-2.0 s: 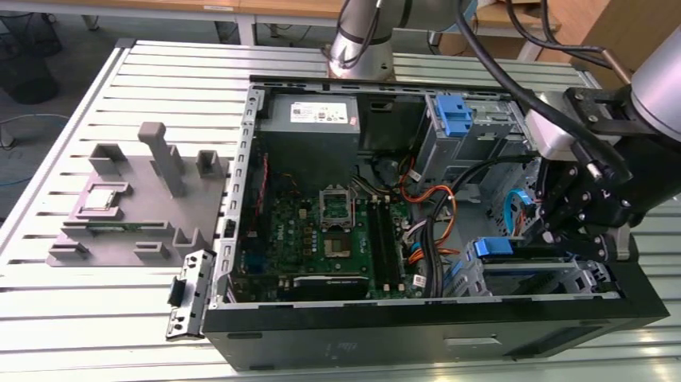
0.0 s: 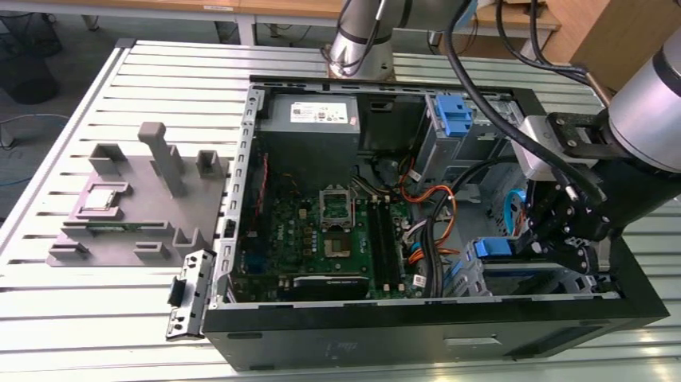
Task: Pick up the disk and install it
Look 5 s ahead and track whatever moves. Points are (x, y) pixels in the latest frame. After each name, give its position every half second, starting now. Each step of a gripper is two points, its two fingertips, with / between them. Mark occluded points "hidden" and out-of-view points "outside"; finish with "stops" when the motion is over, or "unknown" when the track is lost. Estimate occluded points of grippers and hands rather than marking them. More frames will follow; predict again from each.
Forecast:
gripper: (522, 247)/(522, 248) (521, 248)/(521, 248) (521, 248)/(521, 248) (521, 248)/(521, 248) (525, 244)/(525, 245) (531, 238)/(531, 238) (538, 231)/(538, 231) (541, 229)/(541, 229) (540, 227)/(540, 227) stops

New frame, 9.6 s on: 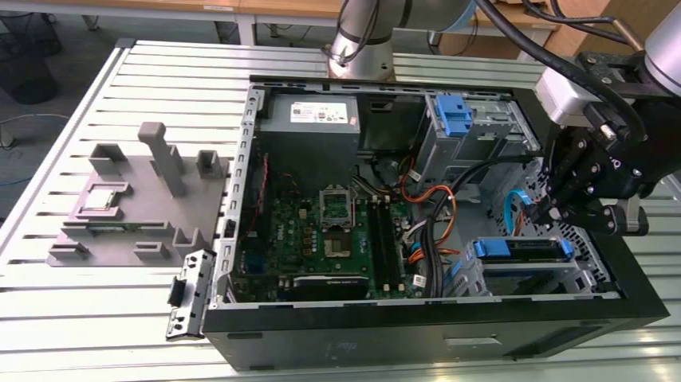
gripper: (537, 217)/(537, 217) (536, 214)/(536, 214) (535, 211)/(535, 211) (533, 208)/(533, 208) (534, 207)/(534, 207) (536, 205)/(536, 206) (536, 205)/(536, 205) (535, 205)/(535, 205) (535, 205)/(535, 205) (535, 203)/(536, 207) (532, 196)/(539, 215)

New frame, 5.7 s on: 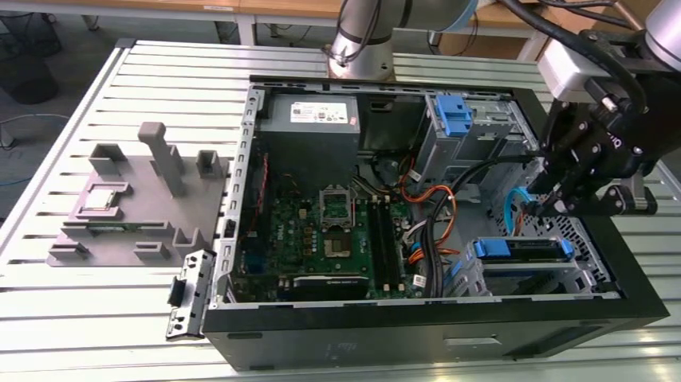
gripper: (535, 192)/(543, 213) (536, 191)/(544, 211) (537, 193)/(545, 214) (533, 197)/(541, 218) (532, 199)/(539, 220) (530, 201)/(537, 222) (529, 202)/(537, 222) (529, 202)/(537, 222) (532, 209)/(534, 215) stops

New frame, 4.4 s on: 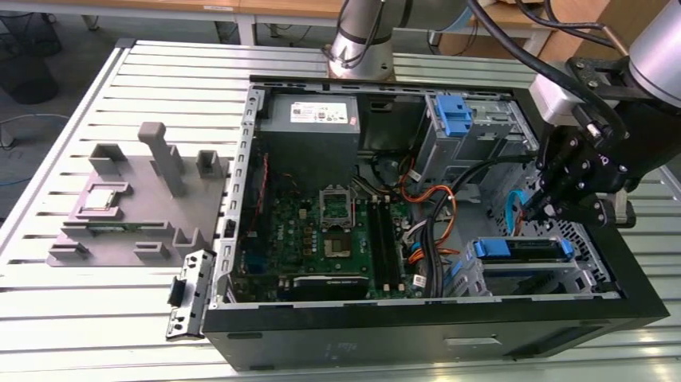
gripper: (532, 210)/(534, 214) (532, 210)/(534, 215) (533, 214)/(535, 219) (537, 223)/(539, 228) (538, 226)/(540, 231) (537, 227)/(539, 232) (534, 229)/(536, 234) stops

